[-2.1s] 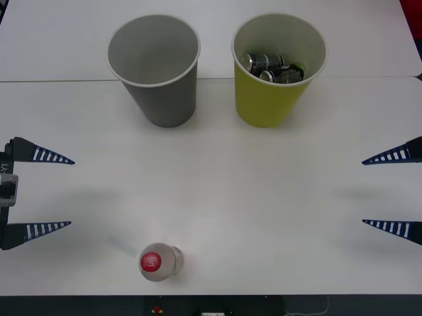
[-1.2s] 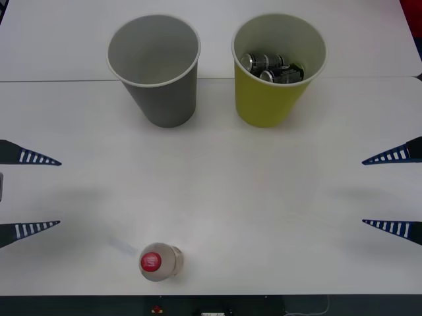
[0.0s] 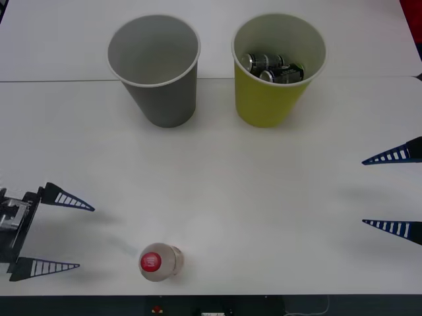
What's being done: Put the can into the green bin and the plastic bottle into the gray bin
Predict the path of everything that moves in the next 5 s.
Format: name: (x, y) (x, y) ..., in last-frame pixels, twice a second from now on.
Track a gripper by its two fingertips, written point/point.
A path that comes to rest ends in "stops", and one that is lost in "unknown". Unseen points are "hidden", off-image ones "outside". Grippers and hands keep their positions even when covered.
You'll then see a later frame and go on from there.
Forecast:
plastic bottle with red cap: (162, 262) (162, 262) (162, 262) (162, 262) (162, 262) (161, 262) (162, 252) (163, 232) (147, 203) (129, 166) (102, 117)
robot's left gripper: (78, 265)/(92, 214) (108, 278)/(123, 227) (132, 282)/(147, 232) (151, 287)/(165, 236) (165, 292)/(177, 241) (167, 289)/(178, 245) (173, 269)/(175, 260) (175, 241)/(177, 232) (159, 209)/(158, 202) (144, 169)/(140, 165) (120, 120)/(115, 117)

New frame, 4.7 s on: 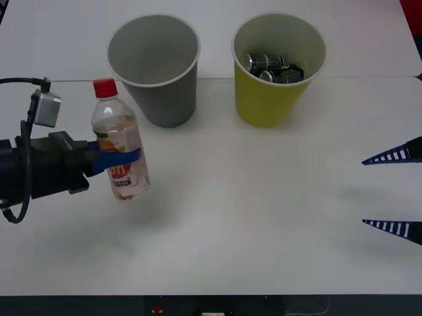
plastic bottle with red cap: (120, 144) (86, 94) (88, 38) (117, 10) (142, 13) (153, 54) (159, 83) (159, 89) stops
robot's left gripper: (136, 145)/(131, 142) (102, 99)/(97, 95) (108, 43)/(103, 41) (128, 9)/(122, 6) (152, 10)/(146, 7) (164, 24)/(140, 6) (161, 28)/(135, 4) (125, 75)/(107, 36) (91, 137)/(80, 89) (72, 181)/(67, 127) (64, 204)/(65, 149)

